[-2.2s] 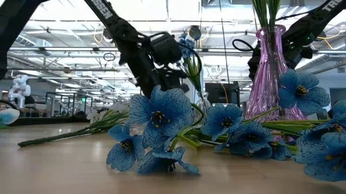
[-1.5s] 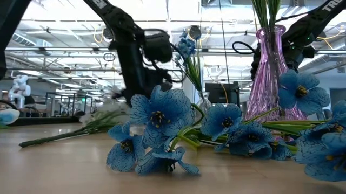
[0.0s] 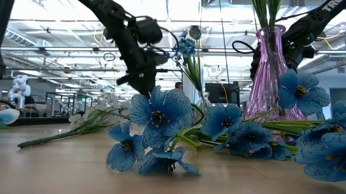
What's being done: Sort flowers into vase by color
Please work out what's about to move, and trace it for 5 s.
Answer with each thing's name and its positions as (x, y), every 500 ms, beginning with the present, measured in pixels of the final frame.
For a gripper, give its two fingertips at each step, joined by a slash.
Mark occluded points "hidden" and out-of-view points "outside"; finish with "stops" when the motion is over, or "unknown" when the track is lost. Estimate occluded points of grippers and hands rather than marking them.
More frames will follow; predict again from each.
red tulip: hidden hidden hidden hidden hidden hidden (138, 36) (150, 19) (182, 20) (199, 31) (205, 39)
robot's left gripper: (149, 99)/(154, 97) (150, 118)/(156, 117) (152, 117)/(158, 116) (150, 117)/(155, 117) (148, 122)/(150, 122) (146, 75)/(146, 75) (146, 24)/(146, 24) (156, 20)/(156, 20) (185, 5)/(185, 5) (202, 27)/(202, 27) (207, 40)/(208, 40)

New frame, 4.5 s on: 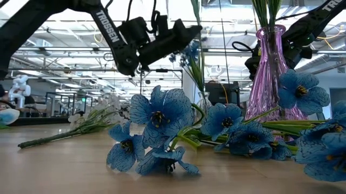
red tulip: (199, 31) (205, 39) (206, 47) (206, 54) (209, 59) (214, 66) (217, 72) stops
robot's left gripper: (202, 27)/(202, 27) (207, 40)/(208, 40) (208, 51)/(208, 51) (208, 59)/(209, 59) (207, 61)/(208, 59) (206, 65)/(208, 63) (206, 51)/(207, 49) (206, 48)/(207, 46) (185, 42)/(185, 40) (176, 53)/(177, 50) (173, 57)/(174, 54)
robot's right gripper: (253, 104)/(253, 104) (253, 104)/(253, 104) (253, 104)/(253, 104) (253, 104)/(253, 104) (253, 104)/(253, 104) (253, 104)/(253, 104) (256, 105)/(256, 105) (279, 92)/(279, 92) (314, 84)/(314, 84) (324, 93)/(324, 93) outside

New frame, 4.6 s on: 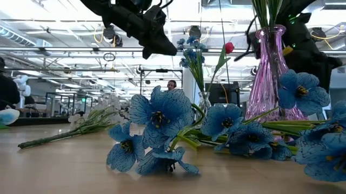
red tulip: hidden hidden hidden hidden hidden (265, 87) (247, 61) (228, 42) (214, 40) (208, 39) (207, 36)
robot's left gripper: (175, 54)/(176, 52) (173, 57)/(174, 54) (173, 57)/(174, 54) (173, 57)/(174, 54) (173, 56)/(174, 54) (170, 55)/(171, 53) (169, 46)/(170, 44) (166, 51)/(167, 49) (160, 58)/(160, 56) (152, 65)/(152, 63) (152, 65)/(152, 63)
robot's right gripper: (328, 95)/(329, 95) outside outside outside outside (284, 117)/(284, 117) (252, 61)/(252, 61) (228, 20)/(228, 20) (214, 20)/(214, 20) (206, 14)/(206, 14) (210, 17)/(210, 17)

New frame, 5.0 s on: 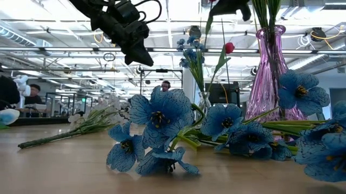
red tulip: (217, 72) (219, 71) (220, 71) (224, 71) (232, 70) (235, 70) stops
red tulip: (207, 36) (205, 47) (202, 59) (202, 67) (206, 67) stops
clear glass vase: (204, 112) (206, 112) (208, 112) (211, 112) (217, 112) stops
blue flower bunch: (196, 69) (197, 69) (198, 70) (201, 70) (210, 71) (214, 72) stops
robot's left gripper: (152, 65)/(152, 63) (152, 65)/(152, 63) (152, 64)/(152, 62) (149, 67)/(149, 65) (149, 67)/(149, 65) (146, 68)/(146, 66) (148, 69)/(149, 67) (134, 68)/(137, 66) (101, 85)/(103, 84) (91, 115)/(103, 113) (76, 136)/(90, 137)
robot's right gripper: (210, 17)/(210, 17) (210, 19)/(210, 19) (199, 41)/(199, 41) (200, 54)/(200, 54) (207, 52)/(211, 54) (218, 32)/(226, 37) (243, 37)/(244, 38) (292, 66)/(292, 66) (294, 82)/(294, 82) (290, 79)/(290, 79) (290, 79)/(290, 79)

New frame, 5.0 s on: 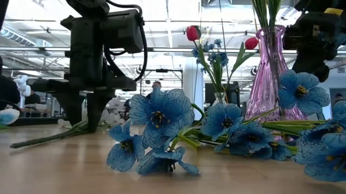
white flower bunch: (80, 124) (128, 72) (172, 30) (201, 23) (229, 17) (252, 13) (254, 16) (259, 20) (265, 20) (271, 21) (275, 22)
purple glass vase: (275, 87) (275, 87) (275, 87) (275, 87) (275, 87) (274, 87) (272, 87) (274, 87) (279, 87) (283, 87) (287, 86)
bunch of green flower stems: (270, 38) (270, 38) (270, 38) (270, 38) (270, 38) (269, 38) (268, 38) (270, 38) (274, 37) (279, 37) (282, 37)
robot's left gripper: (76, 136)/(90, 137) (135, 106)/(137, 105) (180, 9)/(181, 8) outside outside outside outside outside outside outside outside
robot's right gripper: (290, 79)/(290, 79) (290, 79)/(290, 79) (291, 81)/(291, 81) (291, 81)/(291, 81) (291, 81)/(291, 81) (291, 81)/(291, 81) (291, 81)/(291, 81) (291, 81)/(291, 81) (318, 90)/(318, 90) (314, 88)/(314, 88) (309, 89)/(309, 89)

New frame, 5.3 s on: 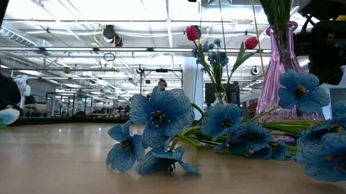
white flower bunch: (275, 22) (275, 22) (277, 22) (288, 24) (314, 29) (315, 32) stops
purple glass vase: (287, 86) (288, 86) (290, 86) (300, 85) (325, 84) stops
bunch of green flower stems: (282, 37) (282, 37) (285, 36) (295, 35) (320, 34) stops
robot's left gripper: outside outside outside outside outside outside (148, 24)/(152, 17) (32, 66)/(43, 68) outside outside outside
robot's right gripper: (309, 89)/(309, 89) (309, 89)/(309, 89) (309, 89)/(309, 89) (309, 89)/(309, 89) (309, 89)/(309, 89) (325, 95)/(325, 95) (327, 95)/(327, 95) (316, 92)/(316, 92) (310, 89)/(310, 89) (304, 85)/(304, 85) (303, 85)/(303, 85)

